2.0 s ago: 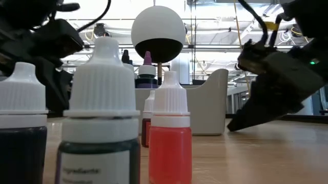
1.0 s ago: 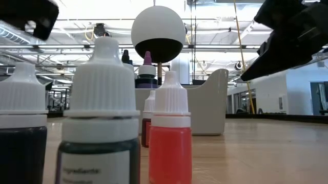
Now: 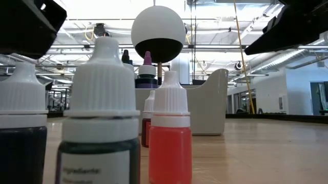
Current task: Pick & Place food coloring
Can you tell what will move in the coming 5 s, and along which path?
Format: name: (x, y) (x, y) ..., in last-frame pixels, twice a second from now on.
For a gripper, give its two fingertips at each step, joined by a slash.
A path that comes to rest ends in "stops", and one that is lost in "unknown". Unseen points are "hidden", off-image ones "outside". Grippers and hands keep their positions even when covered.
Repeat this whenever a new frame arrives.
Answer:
dark blue food coloring bottle: (21, 127) (21, 127) (21, 127) (21, 127) (5, 109) hidden (214, 26) (197, 32) (194, 29) (192, 30) (189, 33)
robot's left gripper: (41, 33)/outside (48, 53)/outside (80, 89)/outside (77, 110)/outside (12, 110)/outside outside (217, 16)/(217, 14) (209, 43)/(207, 42) (194, 13)/(189, 10) (211, 42)/(210, 39) (190, 9)/(196, 6)
robot's right gripper: (249, 50)/(249, 50) (248, 50)/(248, 50) (248, 50)/(248, 50) (248, 50)/(248, 50) (248, 50)/(248, 50) (248, 50)/(248, 50) (249, 52)/(249, 52) (249, 51)/(249, 51) (250, 52)/(250, 52) (255, 68)/(255, 68) (258, 68)/(258, 68)

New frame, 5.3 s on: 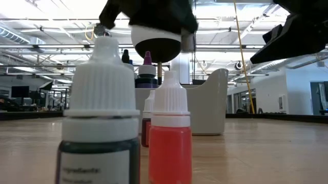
dark blue food coloring bottle: (188, 35) (204, 53) (193, 3) (193, 34) (193, 65) (192, 74) (190, 82) (190, 91) (190, 96) hidden hidden
robot's left gripper: (190, 28)/(197, 25) (207, 47)/(213, 46) outside (200, 51)/(195, 49) (200, 63)/(195, 63) (198, 86)/(193, 87) (194, 88)/(189, 88) (194, 95)/(189, 96) (194, 99)/(189, 100) (195, 89)/(187, 89) outside
robot's right gripper: (255, 60)/(255, 60) (255, 58)/(255, 58) (254, 60)/(254, 60) (252, 60)/(252, 60) (237, 51)/(237, 51) (236, 52)/(236, 52) (236, 52)/(236, 52) (236, 52)/(236, 52) (236, 51)/(236, 51) (236, 51)/(236, 51) (234, 46)/(234, 46)

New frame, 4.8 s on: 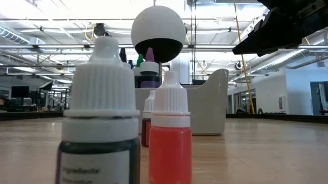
robot's left gripper: outside outside (69, 37)/(68, 36) (71, 23)/(70, 22) (69, 27)/(67, 27) (69, 29)/(67, 28) (68, 31)/(67, 30) (68, 34)/(66, 33) stops
robot's right gripper: (235, 50)/(235, 50) (231, 34)/(231, 34) (213, 35)/(213, 35) (174, 13)/(174, 13) outside outside/(142, 11) (119, 67)/(120, 65) (132, 93)/(133, 85) (141, 104)/(139, 94) (143, 114)/(141, 103) (150, 130)/(147, 119)

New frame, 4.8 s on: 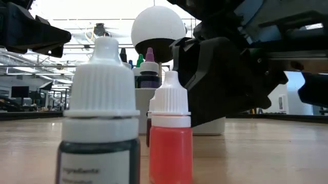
dark red food coloring bottle: (157, 120) (157, 120) (160, 97) (173, 29) (177, 46) (175, 71) hidden hidden hidden hidden hidden
robot's right gripper: (151, 131)/(147, 119) (146, 125)/(144, 117) (149, 129)/(146, 123) (165, 19)/(164, 21) (174, 48)/(175, 48) (175, 75)/(176, 74) (170, 87)/(172, 87) (177, 99)/(179, 99) stops

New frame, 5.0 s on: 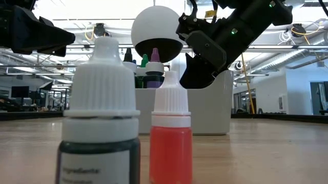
robot's left gripper: (73, 35)/(71, 35) (73, 36)/(71, 35) (73, 35)/(71, 35) (65, 23)/(64, 22) (60, 21)/(58, 20) (54, 2)/(52, 1) outside outside outside (137, 43)/(96, 49) (127, 102)/(94, 113)
robot's right gripper: (174, 98)/(178, 98) (174, 96)/(178, 96) (189, 11)/(189, 16) (227, 35)/(227, 35) (231, 41)/(231, 41) (227, 39)/(227, 39) (224, 40)/(224, 40) (222, 42)/(222, 42) stops

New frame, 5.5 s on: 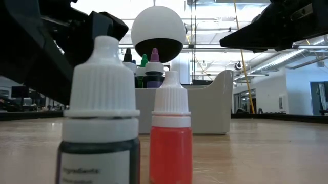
green food coloring bottle: hidden hidden hidden hidden hidden (77, 35) (113, 42) (158, 51) (194, 59) (196, 65) (197, 72)
robot's left gripper: (113, 94)/(75, 100) (117, 96)/(82, 100) (119, 94)/(84, 99) (114, 104)/(76, 107) (108, 105)/(85, 107) (97, 64)/(76, 61) outside (201, 17)/(202, 15) (195, 62)/(195, 61) (192, 75)/(192, 74) (200, 67)/(201, 66)

